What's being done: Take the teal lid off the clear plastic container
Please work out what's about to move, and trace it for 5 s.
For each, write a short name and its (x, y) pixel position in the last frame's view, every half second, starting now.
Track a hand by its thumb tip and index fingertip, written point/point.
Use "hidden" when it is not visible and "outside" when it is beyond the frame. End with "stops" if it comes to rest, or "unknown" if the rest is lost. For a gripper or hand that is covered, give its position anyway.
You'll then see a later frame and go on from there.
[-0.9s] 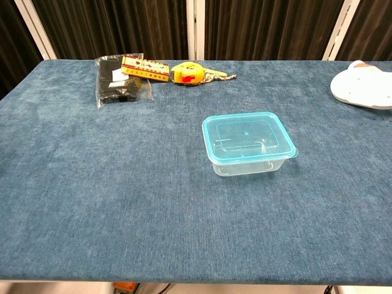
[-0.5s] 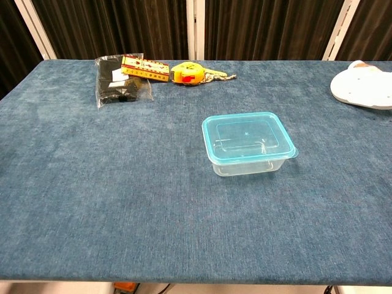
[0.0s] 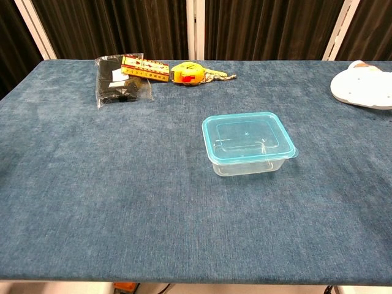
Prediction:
teal lid: (247, 137) (247, 137) (207, 133) (195, 132) (195, 132) (197, 130) (200, 130) (205, 131) (210, 134) stops
clear plastic container: (247, 146) (247, 146) (207, 141) (195, 140) (195, 140) (197, 139) (200, 138) (204, 139) (209, 141) stops
left robot hand: outside outside outside (66, 147)/(118, 69) (124, 160)/(169, 94) (163, 162)/(201, 104) (173, 159)/(203, 107) (179, 161)/(203, 111) (184, 164)/(210, 113) stops
right robot hand: outside (303, 148)/(280, 77) (253, 151)/(222, 79) (287, 130)/(260, 49) (348, 111)/(331, 16) (370, 110)/(356, 9) (341, 129)/(323, 30) (286, 154)/(264, 62) (247, 167)/(226, 81) (240, 164)/(219, 79) (238, 155)/(222, 67)

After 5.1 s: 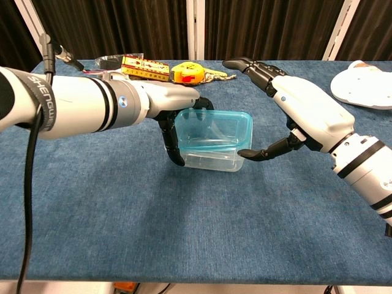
teal lid: (212, 131) (212, 129) (214, 131) (214, 132) (214, 129) (219, 116) (238, 94) (312, 96) (327, 129) (323, 151) (323, 151)
clear plastic container: (210, 142) (211, 141) (212, 145) (213, 146) stops
left robot hand: (183, 165)/(211, 113) (183, 164)/(209, 112) (183, 168)/(212, 115) (183, 169)/(215, 116) (182, 171)/(215, 115) (175, 159)/(212, 100) (146, 121)/(178, 56) (56, 90)/(76, 12) outside outside outside
right robot hand: (238, 153)/(223, 64) (239, 149)/(227, 99) (243, 147)/(231, 112) (246, 146)/(241, 124) (246, 140)/(241, 124) (265, 134)/(259, 119) (286, 118)/(280, 102) (356, 118)/(352, 103) (371, 138)/(366, 117) (391, 135)/(377, 75) outside

